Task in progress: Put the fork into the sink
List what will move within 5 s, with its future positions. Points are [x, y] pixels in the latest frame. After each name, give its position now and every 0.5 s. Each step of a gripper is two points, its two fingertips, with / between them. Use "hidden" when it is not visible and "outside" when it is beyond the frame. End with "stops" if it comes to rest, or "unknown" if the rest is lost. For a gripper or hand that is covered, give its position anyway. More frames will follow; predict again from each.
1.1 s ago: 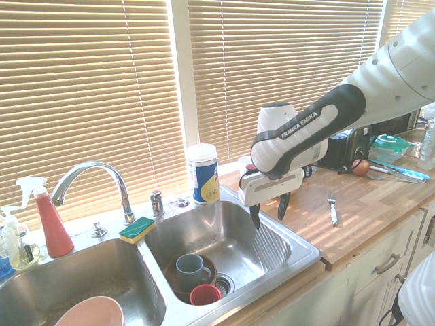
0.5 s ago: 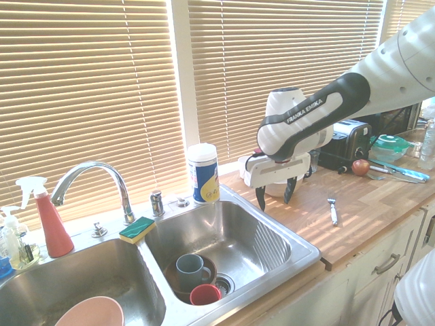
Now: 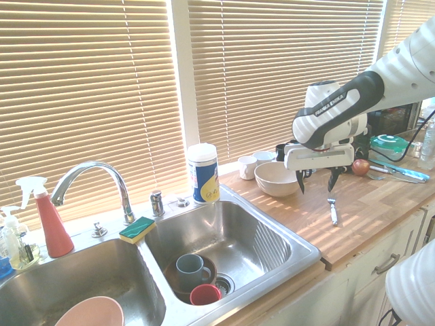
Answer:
silver fork: [333, 209] [333, 209] [333, 209] [332, 209] [330, 209] [319, 193] [305, 171] [243, 188] [231, 226] [233, 255] [234, 268]
robot gripper: [303, 194]/[329, 192] [313, 211]/[339, 211] [315, 219]/[341, 220] [319, 220]/[337, 221] [327, 220]/[335, 221] [319, 203]/[325, 204] [307, 181]/[312, 181] [246, 196]/[252, 194] [234, 235]/[239, 233] [237, 262]/[242, 260] [237, 276]/[242, 274]

